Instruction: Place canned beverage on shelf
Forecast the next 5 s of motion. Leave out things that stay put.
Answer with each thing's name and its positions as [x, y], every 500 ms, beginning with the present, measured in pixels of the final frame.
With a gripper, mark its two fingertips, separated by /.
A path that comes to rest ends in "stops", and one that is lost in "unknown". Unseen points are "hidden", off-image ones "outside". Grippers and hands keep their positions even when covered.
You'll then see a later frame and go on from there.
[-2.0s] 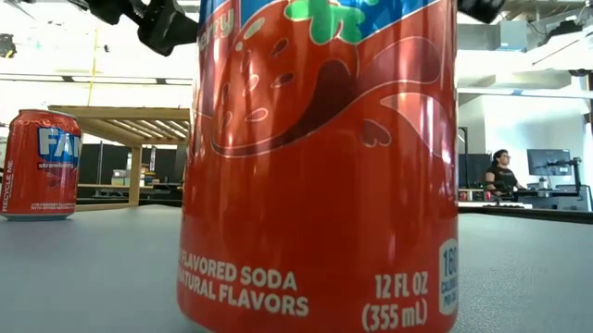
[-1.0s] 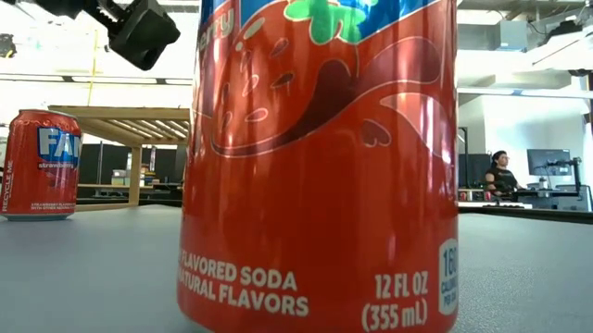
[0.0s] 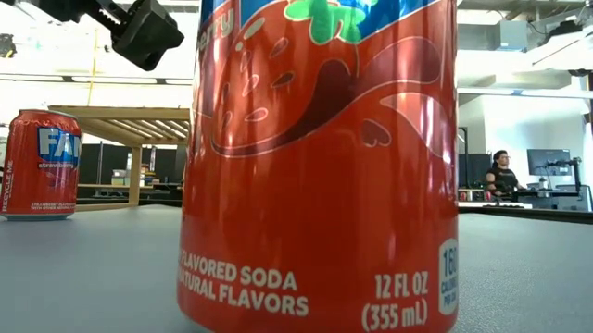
robot's left gripper: [176, 36]/outside [208, 16]/outside [234, 41]/[210, 4] [269, 69]/[263, 47] [280, 81]/[277, 66] [276, 94]/[277, 79] [273, 103]/[279, 92] [287, 140]/[304, 135] [288, 144]/[305, 140] [304, 137]/[309, 130] [292, 59]/[265, 36]
robot's right gripper: outside outside outside outside outside outside outside [356, 18]/[356, 18] [351, 46]/[351, 46] [355, 63]/[355, 63] [355, 63]/[355, 63]

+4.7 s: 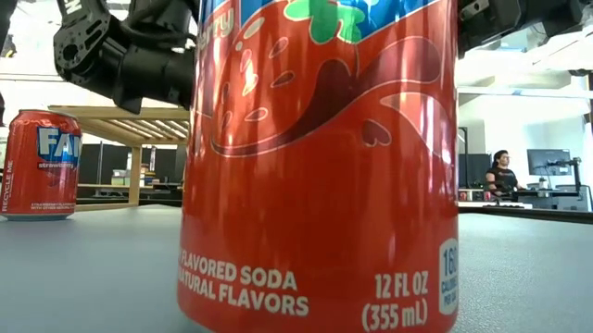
slim blue and silver can: hidden [221, 70] [209, 104] [211, 127] [213, 143] [213, 143] [209, 145] [208, 145] [203, 145] stops
robot's left gripper: [310, 107]/[306, 94] [258, 38]/[212, 13] [239, 73]/[189, 54] [254, 112]/[207, 96] [240, 112]/[184, 100] [251, 113]/[190, 102] [260, 106]/[189, 93] [256, 63]/[203, 34] [238, 31]/outside [213, 46]/outside [234, 68]/[257, 25]
robot's right gripper: [356, 64]/[356, 64] [354, 59]/[354, 59] [354, 61]/[354, 61] [354, 62]/[354, 62] [353, 63]/[353, 63] [353, 63]/[353, 63] [353, 63]/[353, 63] [356, 69]/[356, 69] [357, 73]/[357, 73] [362, 70]/[362, 70] [386, 81]/[386, 81]

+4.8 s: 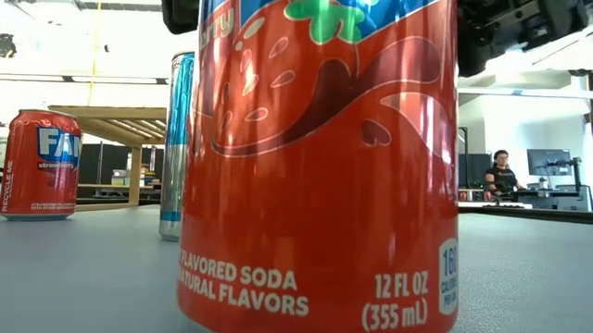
robot's left gripper: [242, 44]/outside [215, 82]/[252, 46] [191, 97]/[232, 68] [193, 105]/[233, 73] [188, 111]/[224, 81] [192, 106]/[218, 84] [191, 103]/[217, 77] [252, 12]/outside [259, 1]/outside [251, 34]/[256, 15] [246, 46]/[249, 29]
robot's right gripper: [378, 80]/[378, 80] [392, 84]/[392, 84] [394, 88]/[394, 88] [394, 88]/[394, 88] [394, 88]/[394, 88] [394, 88]/[394, 88] [394, 88]/[394, 88] [394, 88]/[394, 88] [393, 88]/[393, 88] [354, 91]/[354, 91] [331, 71]/[331, 71]

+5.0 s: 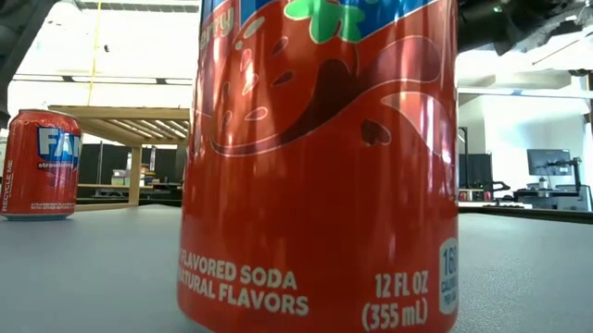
robot's left gripper: [246, 46]/[249, 29] [251, 67]/[255, 54] [248, 70]/[253, 58] [248, 71]/[253, 58] [246, 65]/[251, 52] [239, 55]/[245, 42] [206, 27]/[216, 20] [167, 58]/[179, 61] [158, 76]/[171, 76] stops
robot's right gripper: [331, 71]/[331, 71] [329, 71]/[329, 71] [330, 74]/[330, 74] [330, 75]/[330, 75] [330, 75]/[330, 75] [330, 75]/[330, 75] [329, 69]/[329, 69] [298, 79]/[299, 81] [277, 78]/[279, 84] [257, 81]/[263, 92] [247, 79]/[259, 91]

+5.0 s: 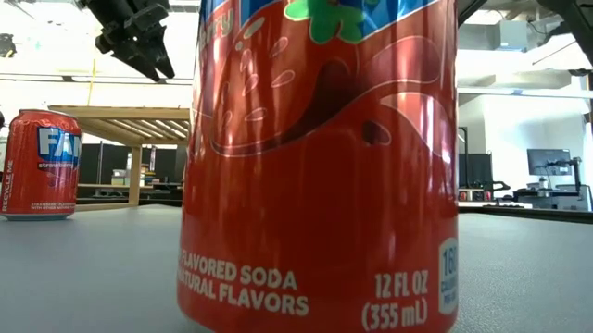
robot's right gripper: [247, 79]/[259, 91] [242, 89]/[254, 98] [250, 91]/[259, 98] [276, 88]/[287, 95] [273, 88]/[286, 93] [263, 97]/[277, 104] [264, 100]/[278, 106] stops

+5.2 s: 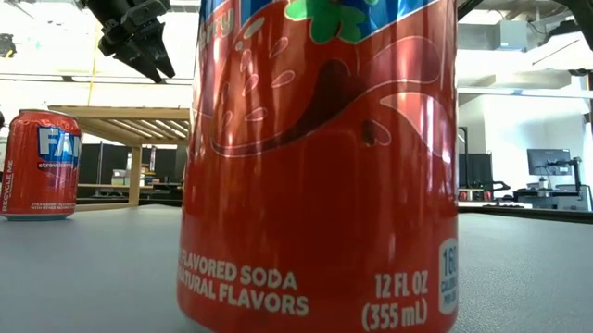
robot's left gripper: [163, 79]/[173, 75] [163, 78]/[173, 74] [163, 78]/[173, 74] [163, 79]/[173, 74] [163, 79]/[173, 74] [164, 80]/[172, 73] [163, 81]/[173, 72] [160, 84]/[170, 70] [159, 96]/[166, 84] stops
robot's right gripper: [262, 102]/[278, 107] [266, 102]/[282, 107] [263, 103]/[279, 108] [265, 106]/[280, 111] [279, 101]/[292, 104] [335, 108]/[341, 110] [389, 115]/[389, 119] [365, 129]/[366, 130] [328, 137]/[337, 140] [311, 150]/[324, 150] [298, 167]/[312, 169]

